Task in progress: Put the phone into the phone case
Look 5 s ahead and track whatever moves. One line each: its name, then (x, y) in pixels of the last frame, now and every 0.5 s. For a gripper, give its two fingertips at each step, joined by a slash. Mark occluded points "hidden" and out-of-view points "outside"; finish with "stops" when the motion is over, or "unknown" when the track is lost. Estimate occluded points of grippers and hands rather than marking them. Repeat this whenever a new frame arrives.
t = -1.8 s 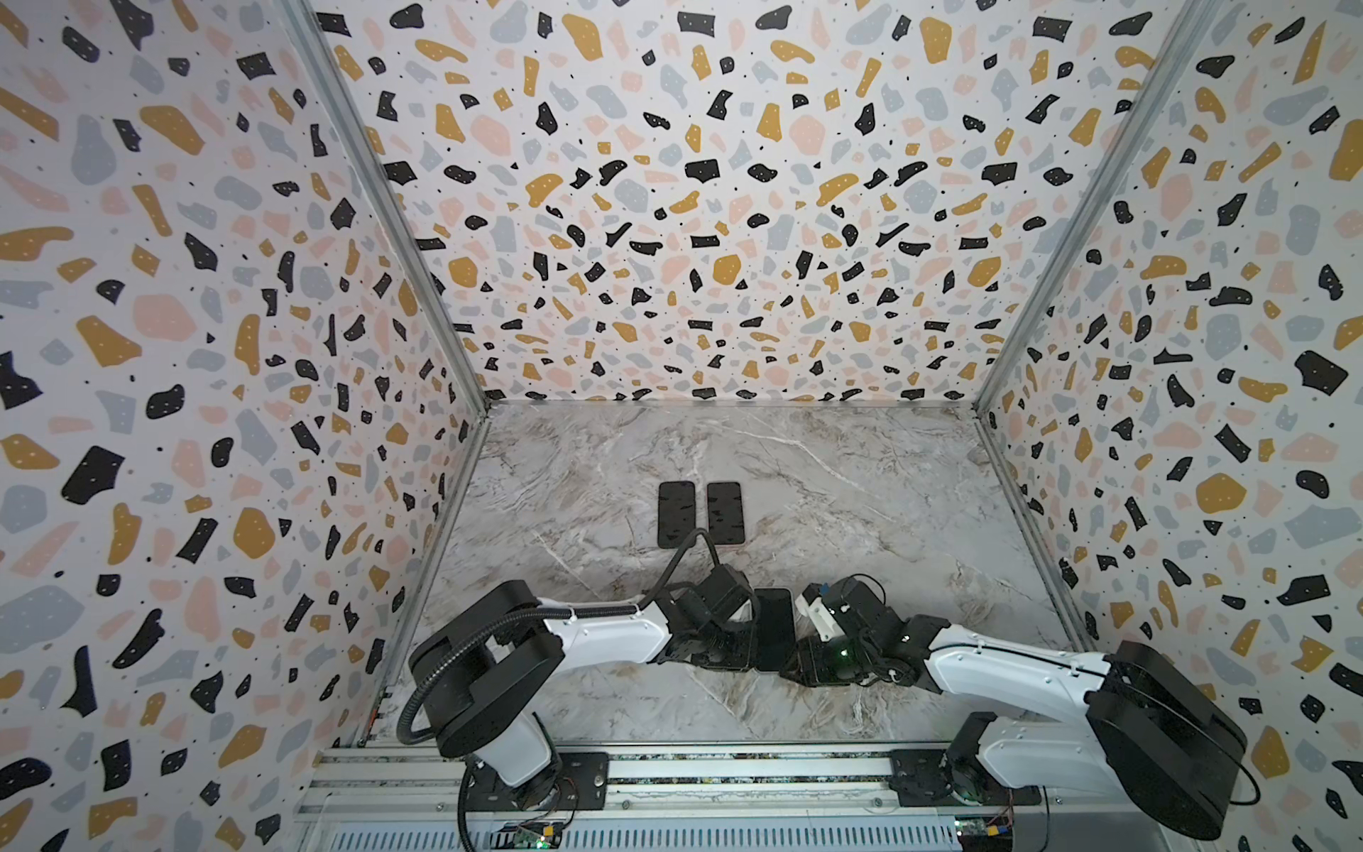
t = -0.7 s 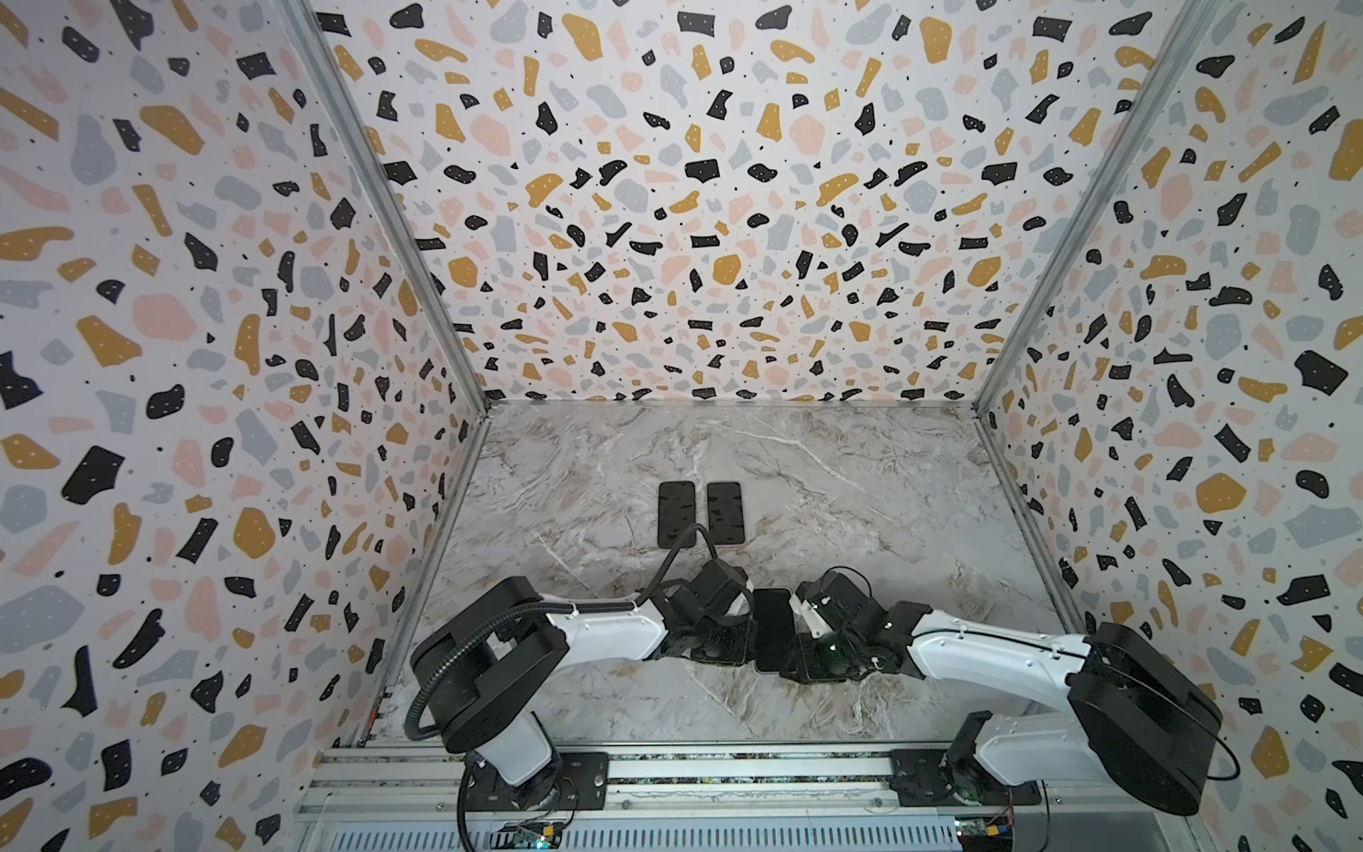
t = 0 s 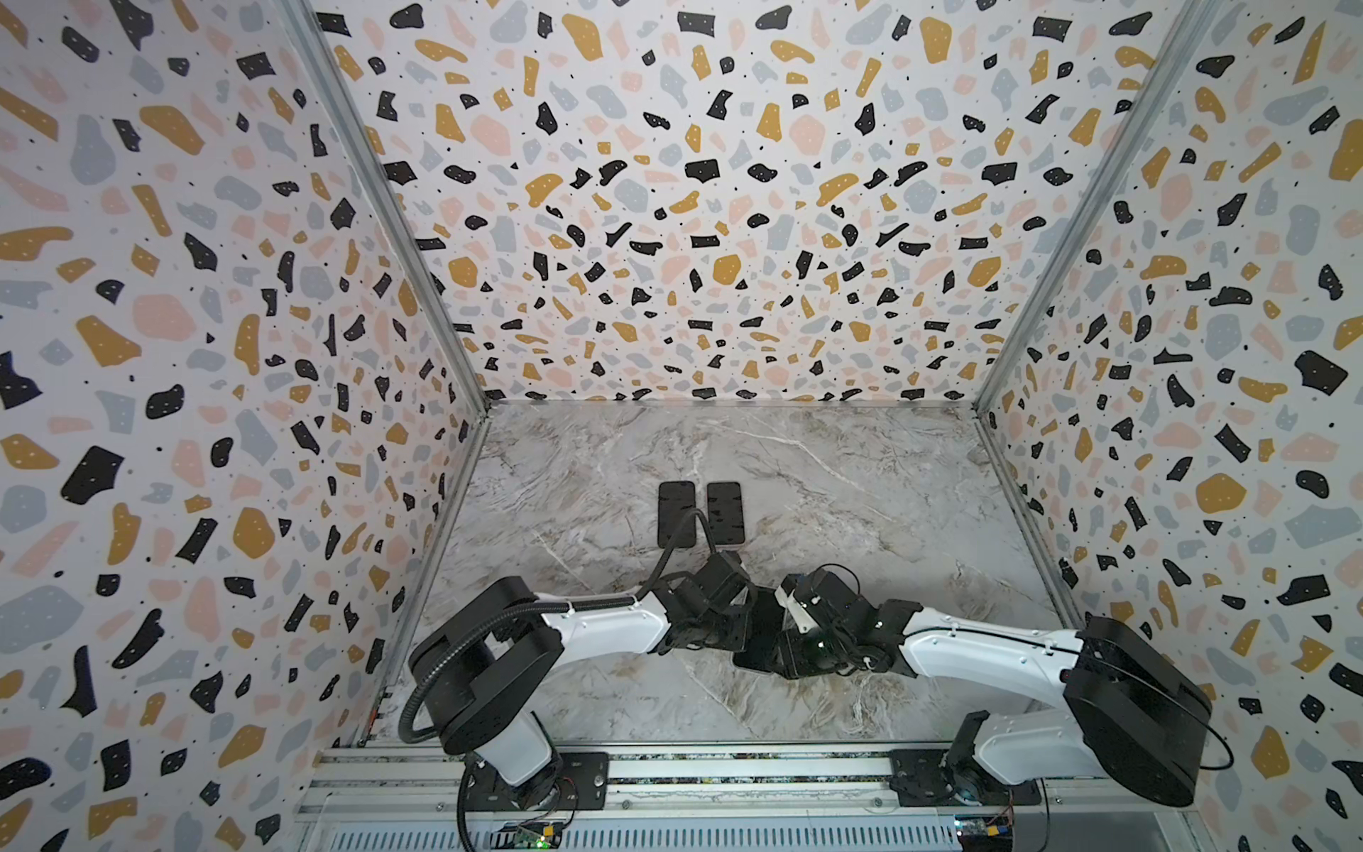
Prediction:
robot's left gripper: (737, 630)/(748, 632) (717, 638)/(738, 638) (721, 655)/(737, 654) (734, 665)/(747, 663) stops
robot's right gripper: (767, 663)/(785, 660) (773, 649)/(791, 649) (774, 657)/(788, 657) (774, 669)/(781, 669) (776, 668)/(778, 668) (775, 670)/(777, 670) (774, 670)/(775, 670) (771, 669)/(772, 669) (770, 669)/(771, 669) (764, 668)/(764, 668) (769, 632)/(781, 632)

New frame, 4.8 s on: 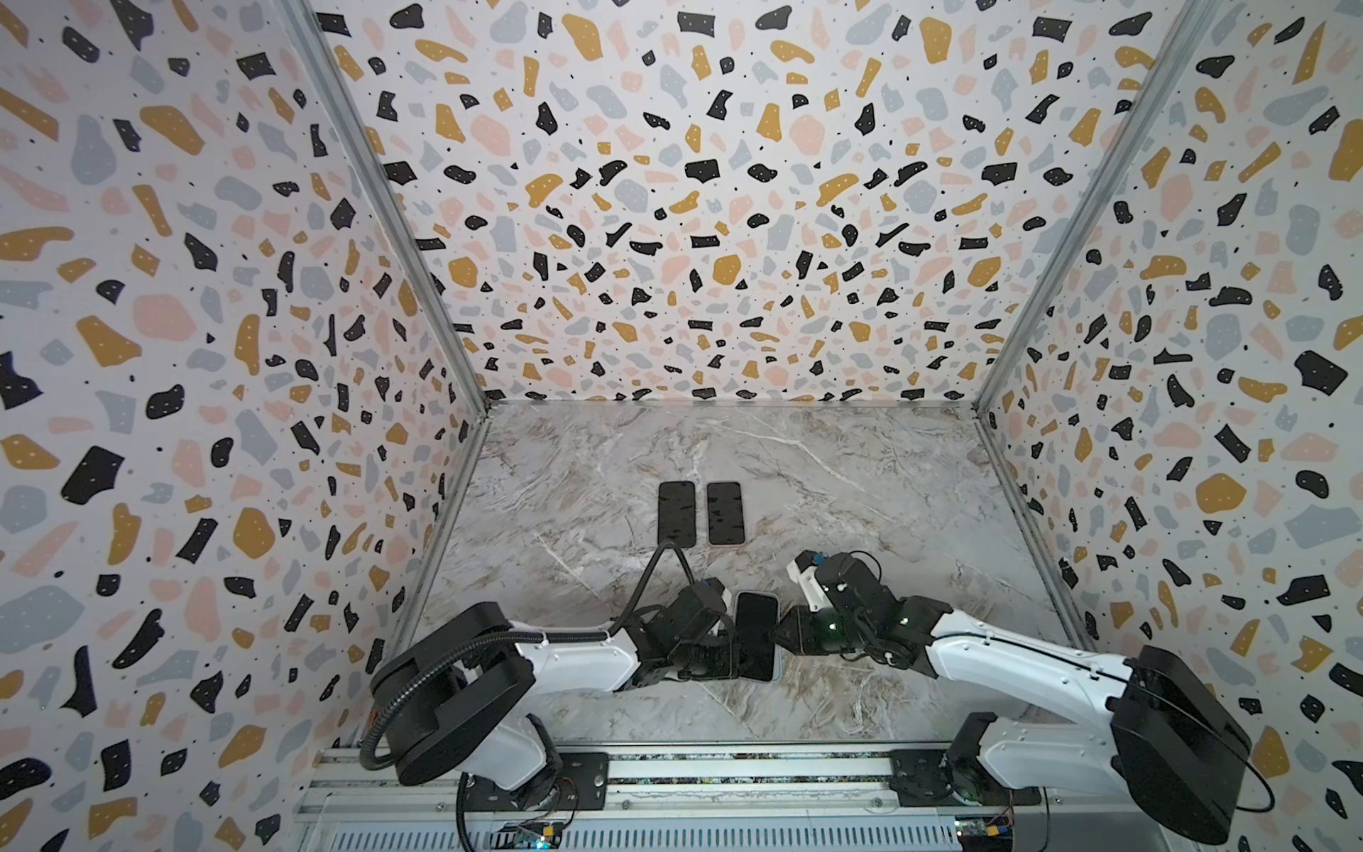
robot's left gripper: (737, 662)/(752, 661) (728, 665)/(744, 665) (741, 661)/(753, 661) (741, 660)/(750, 661) (747, 659)/(755, 660) (739, 648)/(751, 648) (732, 611)/(746, 611) (747, 614)/(748, 614) (737, 657)/(751, 658) (742, 671)/(754, 671) (752, 674)/(752, 674)
robot's right gripper: (770, 636)/(777, 636) (772, 660)/(788, 661) (766, 661)/(784, 661) (765, 661)/(783, 661) (768, 655)/(787, 655) (772, 652)/(790, 651) (768, 624)/(791, 623) (769, 621)/(791, 620) (778, 641)/(800, 641) (771, 665)/(792, 665) (768, 661)/(787, 661)

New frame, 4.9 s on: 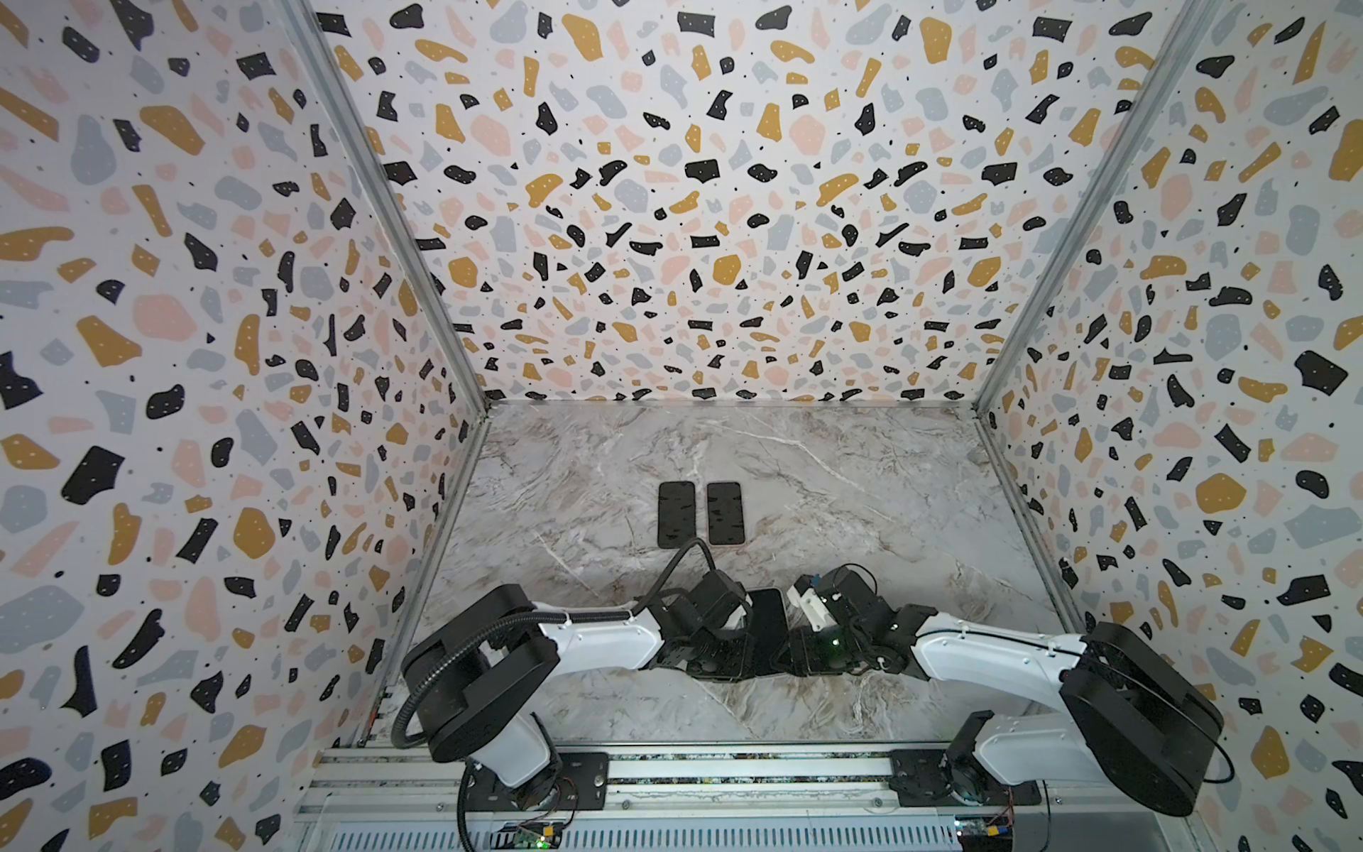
black phone in case: (769, 630) (758, 628) (758, 628) (758, 628) (758, 628) (758, 629) (758, 630) (758, 630) (757, 630) (758, 623) (797, 564)
robot's left gripper: (752, 673)/(753, 673) (749, 669)/(752, 669) (734, 656)/(750, 654) (740, 658)/(745, 657) (733, 656)/(746, 655) (739, 663)/(753, 661) (742, 664)/(754, 662) (741, 663)/(753, 661) (673, 622)/(701, 616) stops
robot's right gripper: (770, 665)/(789, 665) (770, 659)/(786, 657) (770, 660)/(786, 657) (768, 661)/(785, 657) (773, 660)/(791, 656) (777, 661)/(787, 660) (780, 663)/(784, 662) (781, 659)/(790, 657) (749, 645)/(789, 634) (739, 656)/(777, 641) (777, 595)/(816, 589)

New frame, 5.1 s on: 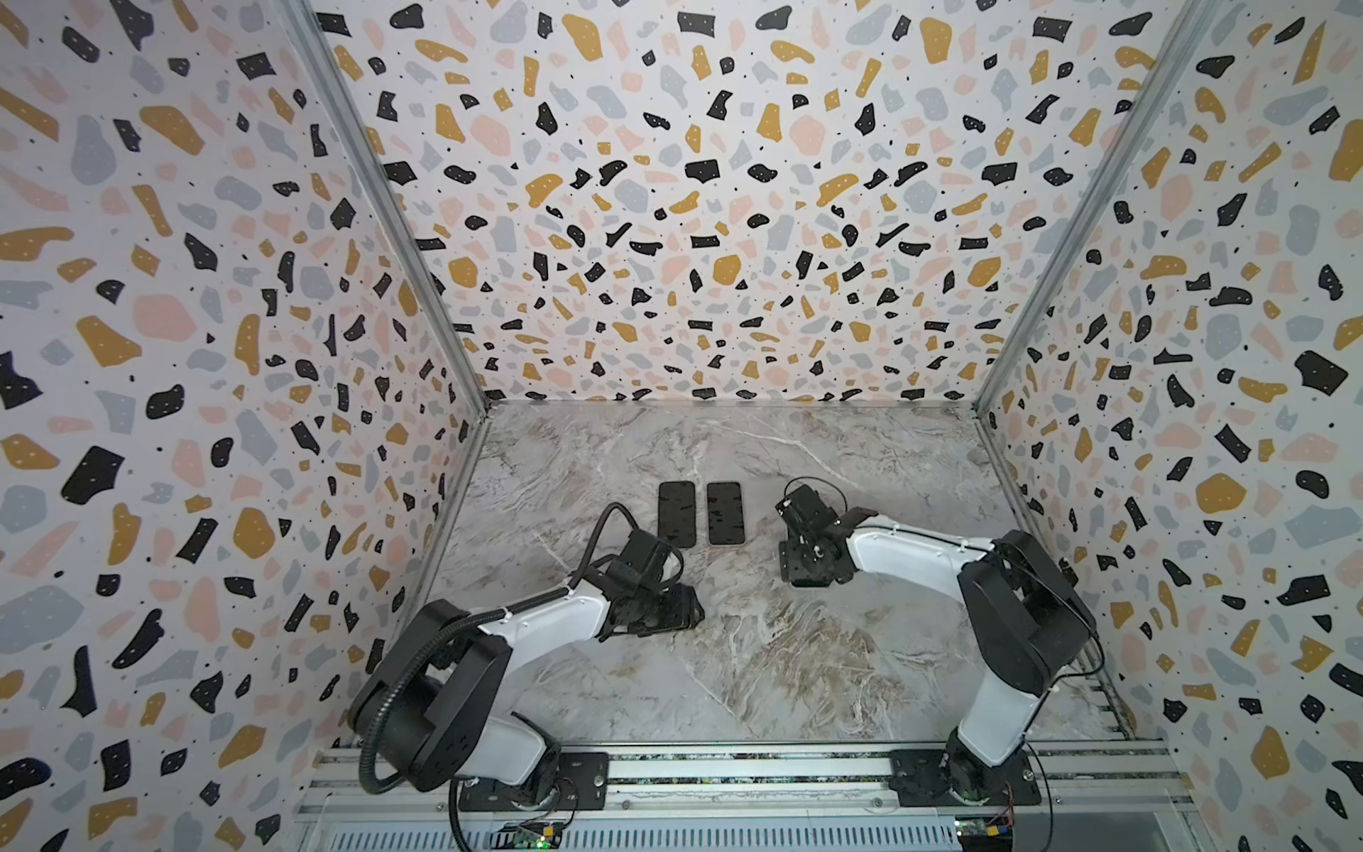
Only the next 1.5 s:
black phone in case: (805, 552) (771, 507) stops
robot's left gripper: (673, 616)/(701, 612) (682, 604)/(709, 600) (673, 577)/(706, 576) (557, 545)/(590, 544)
robot's right gripper: (787, 566)/(825, 563) (755, 518)/(790, 515) (758, 512)/(803, 506) (879, 529)/(931, 524)

